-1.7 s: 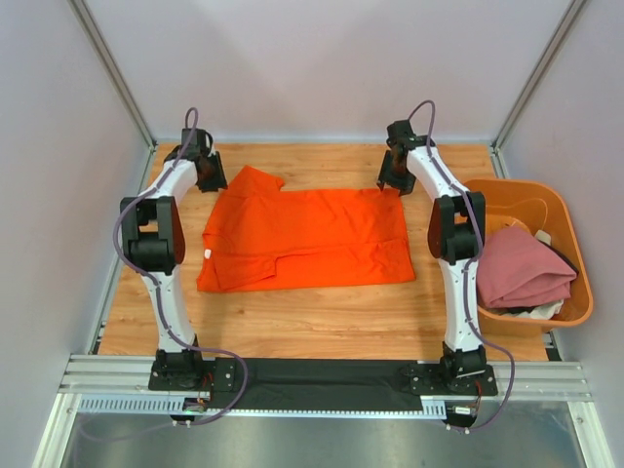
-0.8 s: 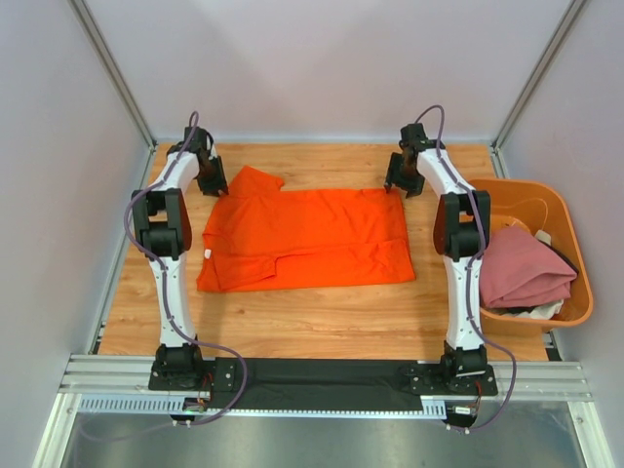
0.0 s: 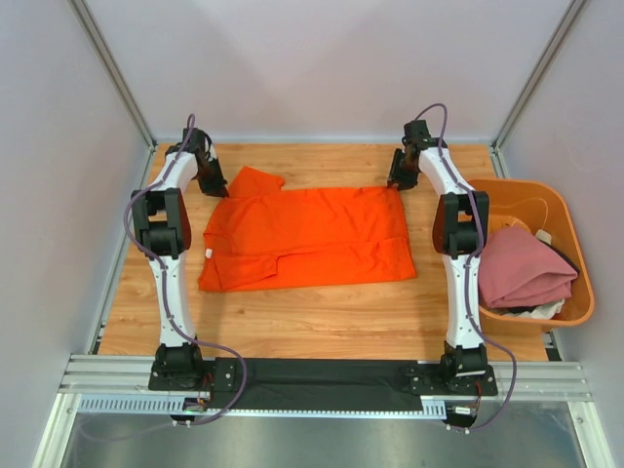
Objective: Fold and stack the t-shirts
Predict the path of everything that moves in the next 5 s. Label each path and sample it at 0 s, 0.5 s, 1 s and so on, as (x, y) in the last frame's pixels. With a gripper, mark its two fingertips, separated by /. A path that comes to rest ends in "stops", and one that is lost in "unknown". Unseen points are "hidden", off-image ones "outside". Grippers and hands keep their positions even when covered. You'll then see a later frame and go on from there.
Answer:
orange t-shirt: (303, 236) (303, 235) (305, 236) (306, 240) (305, 248) stops
robot's left gripper: (228, 196)/(229, 196) (230, 195)/(230, 195) (226, 188)/(226, 188) (218, 201)/(218, 201) (214, 217)/(214, 217) (207, 233)/(217, 229) (217, 193)/(234, 188) (233, 203)/(246, 202) (235, 209)/(235, 209) (222, 200)/(230, 199) (220, 210)/(229, 209)
robot's right gripper: (391, 188)/(398, 190) (393, 189)/(393, 189) (397, 187)/(397, 187) (402, 199)/(402, 199) (407, 217)/(407, 217) (404, 229)/(416, 233) (373, 188)/(393, 197) (364, 202)/(385, 212) (368, 206)/(388, 216) (376, 210)/(401, 221) (394, 219)/(412, 227)

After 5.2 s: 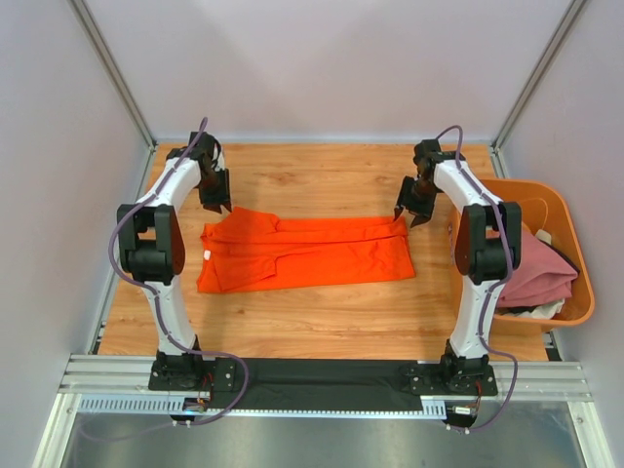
orange t-shirt: (304, 251) (304, 251) (304, 251) (304, 251) (304, 251) (304, 251) (303, 250) (299, 246) (299, 233) (296, 228) (298, 227)
robot's left gripper: (223, 211)/(231, 210) (225, 216)/(232, 215) (225, 211)/(236, 209) (228, 213)/(238, 211) (229, 209)/(240, 207) (232, 209)/(241, 207) (237, 209)/(237, 209) (234, 174)/(234, 174) (231, 151)/(231, 151) (233, 156)/(233, 156) (232, 161)/(232, 161)
robot's right gripper: (397, 220)/(411, 226) (400, 226)/(407, 229) (399, 223)/(408, 227) (400, 220)/(407, 222) (403, 224)/(403, 224) (403, 225)/(403, 225) (402, 224)/(402, 224) (402, 218)/(402, 218) (398, 185)/(398, 185) (393, 180)/(393, 180) (393, 178)/(393, 178)

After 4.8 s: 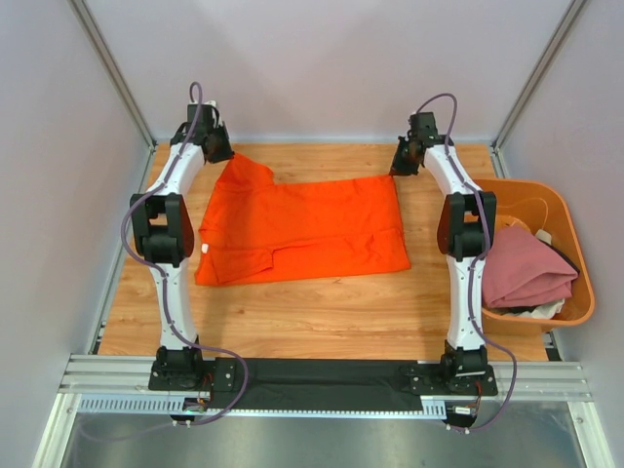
orange t-shirt: (296, 225) (301, 231) (300, 241) (301, 244) (302, 246) (302, 247) (302, 247) (302, 247) (302, 247) (302, 247) (309, 244)
robot's left gripper: (232, 156)/(232, 156) (227, 182)/(227, 182) (217, 199)/(217, 199) (209, 216)/(209, 216) (208, 228)/(208, 228) (209, 236)/(209, 236) (211, 243)/(211, 243) (203, 245)/(211, 243) (218, 220)/(219, 219) (223, 230)/(223, 229) (223, 234)/(224, 234)
robot's right gripper: (393, 174)/(393, 174) (396, 192)/(396, 192) (400, 210)/(400, 210) (402, 214)/(402, 214) (402, 218)/(402, 218) (401, 221)/(401, 221) (401, 221)/(401, 221) (398, 221)/(409, 226) (392, 199)/(396, 201) (386, 215)/(388, 216) (384, 206)/(399, 211)

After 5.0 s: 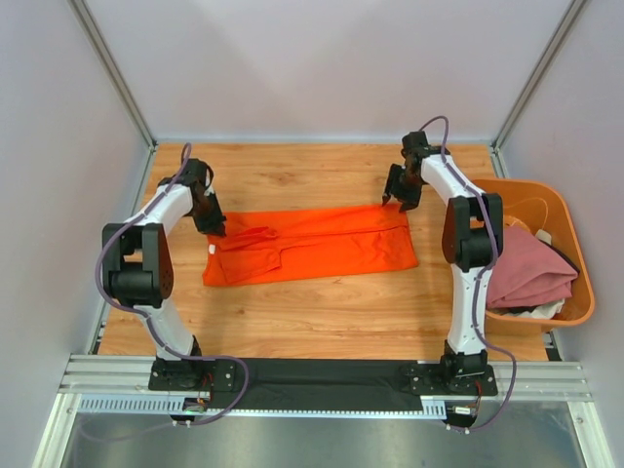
orange t-shirt: (310, 244) (310, 244) (313, 245) (319, 245) stops
robot's left gripper: (224, 234)/(224, 234) (226, 245)/(226, 245) (222, 218)/(223, 218) (223, 232)/(224, 231) (220, 218)/(226, 215) (238, 266)/(245, 260) (235, 261)/(243, 254) (240, 257)/(241, 256) (241, 253)/(241, 253) (243, 248)/(243, 248) (247, 259)/(247, 259)
robot's right gripper: (385, 205)/(399, 210) (402, 228)/(402, 228) (392, 204)/(397, 206) (389, 209)/(395, 212) (324, 200)/(347, 197) (286, 229)/(306, 234) (283, 236)/(303, 242) (285, 244)/(299, 248) (281, 238)/(290, 241) (290, 247)/(290, 247) (292, 246)/(292, 246)

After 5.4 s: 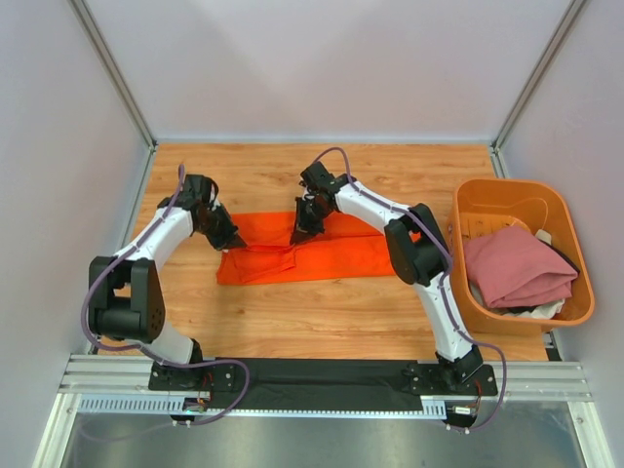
orange t-shirt: (324, 245) (324, 245) (324, 245) (323, 246) (322, 248) (322, 248) (321, 250) (303, 260) (297, 261) (296, 257) (295, 255)
robot's left gripper: (245, 245)/(245, 245) (242, 225)/(242, 225) (241, 207)/(246, 204) (256, 213)/(257, 212) (281, 226)/(285, 224) (250, 239)/(268, 227) (243, 258)/(262, 249) (245, 204)/(263, 201) (237, 202)/(252, 196) (256, 214)/(264, 210) (262, 212)/(277, 207)
robot's right gripper: (293, 243)/(293, 243) (287, 222)/(288, 223) (286, 217)/(299, 225) (303, 219)/(305, 220) (316, 237)/(318, 238) (348, 222)/(376, 221) (363, 242)/(391, 241) (327, 291)/(356, 294) (324, 265)/(347, 263) (331, 282)/(331, 282) (310, 285)/(324, 286)

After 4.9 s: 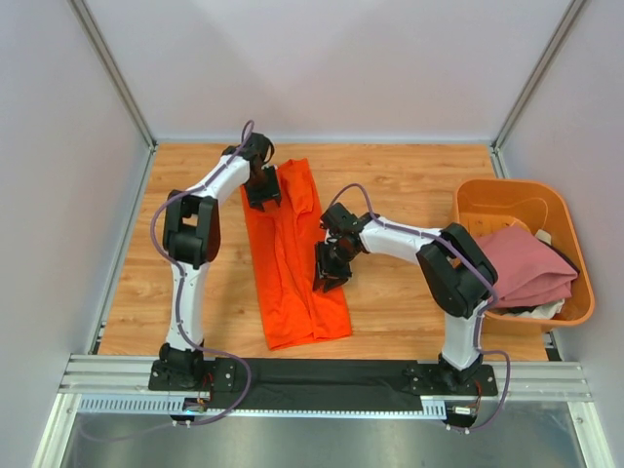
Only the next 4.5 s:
robot's left gripper: (264, 209)/(279, 205) (261, 204)/(266, 203) (267, 226)/(267, 226) (275, 225)/(275, 225) (282, 224)/(282, 224) (281, 224)/(283, 224) (291, 236)/(292, 236) (299, 227)/(301, 227) (272, 223)/(283, 221) (247, 334)/(262, 326)
robot's right gripper: (314, 289)/(323, 290) (291, 284)/(305, 282) (287, 286)/(299, 285) (290, 292)/(298, 291) (300, 303)/(300, 303) (297, 299)/(308, 300) (295, 303)/(295, 303) (303, 331)/(303, 331) (327, 295)/(343, 297) (353, 326)/(366, 331)

